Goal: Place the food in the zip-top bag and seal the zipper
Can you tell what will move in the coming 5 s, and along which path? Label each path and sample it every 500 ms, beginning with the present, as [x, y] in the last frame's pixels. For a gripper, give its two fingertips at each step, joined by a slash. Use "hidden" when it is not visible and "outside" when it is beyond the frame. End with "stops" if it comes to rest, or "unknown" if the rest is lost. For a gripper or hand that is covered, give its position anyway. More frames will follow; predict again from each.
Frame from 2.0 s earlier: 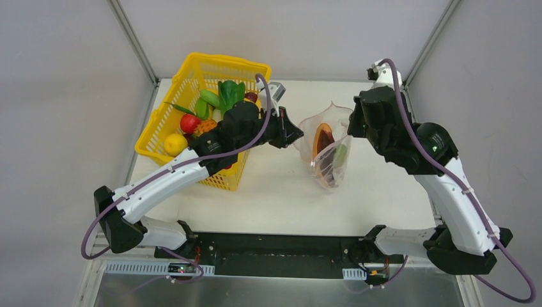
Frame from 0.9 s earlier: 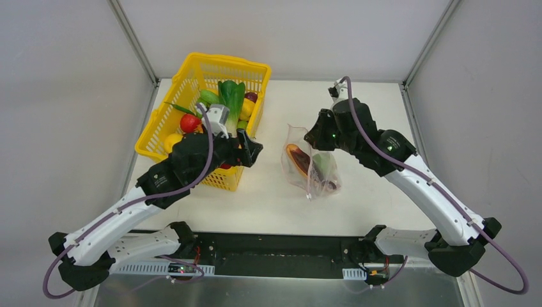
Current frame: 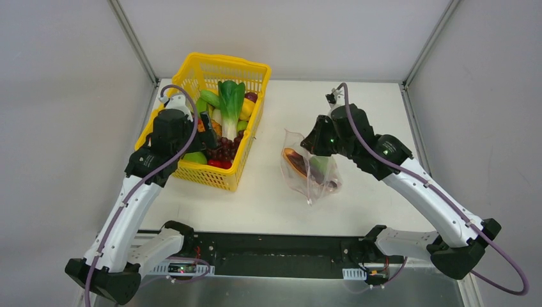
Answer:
green apple: [195, 159] [195, 159] [195, 159] [196, 154] [196, 150] [197, 146] [204, 144] [211, 142] [217, 139] [215, 139] [211, 138]
green and white bok choy: [230, 106] [230, 106] [230, 106] [225, 109] [220, 112] [214, 114] stops
robot's left gripper: [188, 137]/[215, 133] [180, 148]/[207, 146] [180, 154]/[205, 158] [188, 158]/[203, 161] [186, 153]/[202, 155] [186, 143]/[203, 143] [189, 138]/[204, 136] [209, 131]/[222, 129] [209, 137]/[223, 136] [201, 136]/[218, 136] [203, 139]/[219, 137]

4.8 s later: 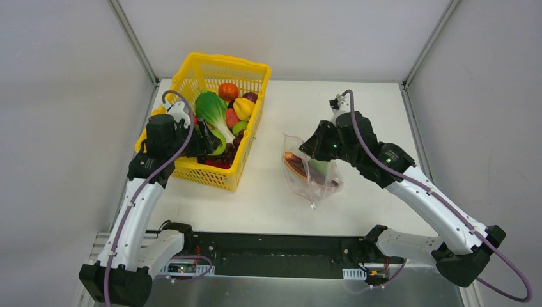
green apple: [213, 142] [205, 130] [243, 141] [287, 157] [285, 157] [306, 156] [318, 169] [317, 180] [314, 186] stops
robot's left gripper: [203, 142]/[219, 139] [195, 128]/[212, 128] [236, 136]/[247, 141] [280, 151]/[291, 159] [275, 152]/[291, 158] [295, 146]/[309, 150] [307, 152]/[323, 157] [294, 154]/[313, 164] [263, 147]/[286, 159] [207, 136]/[235, 140] [205, 132]/[231, 134]
robot's right gripper: [302, 147]/[302, 147] [301, 147]/[301, 147] [303, 147]/[303, 147] [301, 145]/[301, 146] [299, 143]/[299, 143] [304, 141]/[304, 141] [313, 138]/[313, 138] [316, 138]/[316, 139] [316, 141]/[316, 141] [314, 145]/[314, 145] [314, 145]/[314, 145]

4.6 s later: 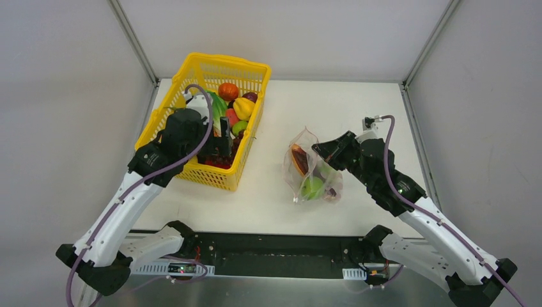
robot's left gripper: [204, 137]/[232, 140] [208, 130]/[233, 131] [215, 130]/[238, 131] [217, 133]/[238, 134] [201, 112]/[225, 109] [199, 100]/[220, 95] [185, 110]/[211, 108] [212, 83]/[233, 77] [218, 84]/[237, 79] [219, 91]/[240, 89] [221, 93]/[236, 92]
robot's right gripper: [314, 145]/[314, 145] [314, 145]/[314, 145] [313, 147]/[313, 147] [313, 148]/[314, 148] [314, 149]/[314, 149] [313, 149]/[313, 149] [311, 150]/[312, 150] [309, 150]/[309, 151] [306, 150]/[307, 150] stops

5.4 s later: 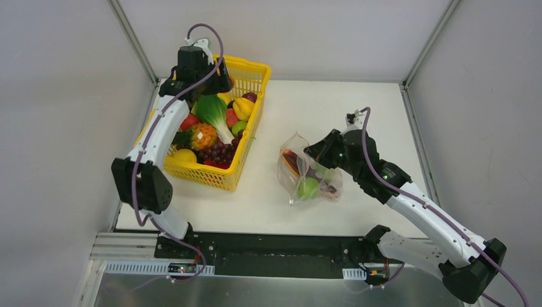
small orange pumpkin: [224, 82] [260, 122] [284, 152] [293, 163] [295, 169] [294, 174] [295, 180] [294, 184] stops
robot's left gripper: [215, 85]/[231, 83] [250, 121]/[265, 125] [282, 157]/[293, 167] [281, 160]/[294, 170] [285, 162]/[299, 175] [280, 158]/[297, 173] [255, 143]/[276, 158] [206, 144]/[233, 148] [193, 149]/[220, 149] [205, 149]/[230, 150] [182, 138]/[210, 138]

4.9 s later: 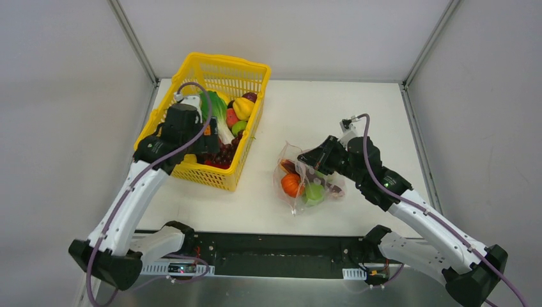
yellow lemon: [185, 159] [185, 159] [185, 159] [187, 157] [192, 155] [210, 150] [228, 144] [247, 146] [268, 162] [280, 168] [292, 166]
robot's left gripper: [188, 141]/[216, 141] [173, 152]/[200, 152] [172, 158]/[198, 160] [176, 156]/[197, 156] [183, 151]/[204, 150] [200, 137]/[218, 135] [217, 134]/[232, 135] [243, 142]/[257, 148] [265, 158]/[278, 167] [275, 163]/[288, 173] [288, 169]/[303, 178]

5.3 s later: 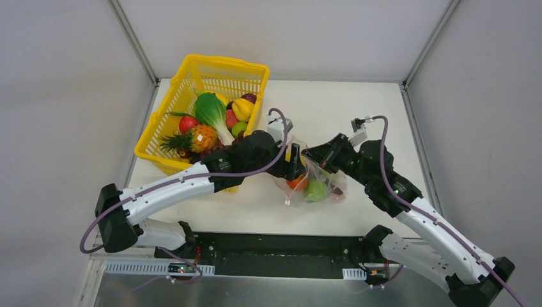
yellow lemon: [293, 158] [305, 162] [318, 181] [314, 185] [311, 188] stops
robot's left gripper: [288, 161]/[305, 169] [302, 160]/[321, 173] [287, 153]/[306, 168] [209, 138]/[237, 142] [205, 150]/[229, 149] [214, 148]/[225, 148] [214, 146]/[214, 146] [212, 149]/[214, 149] [212, 146]/[213, 146] stops
robot's right gripper: [303, 151]/[303, 151] [307, 143]/[307, 144] [311, 141]/[312, 142] [311, 148]/[311, 149] [307, 151]/[307, 151] [304, 153]/[305, 153] stops

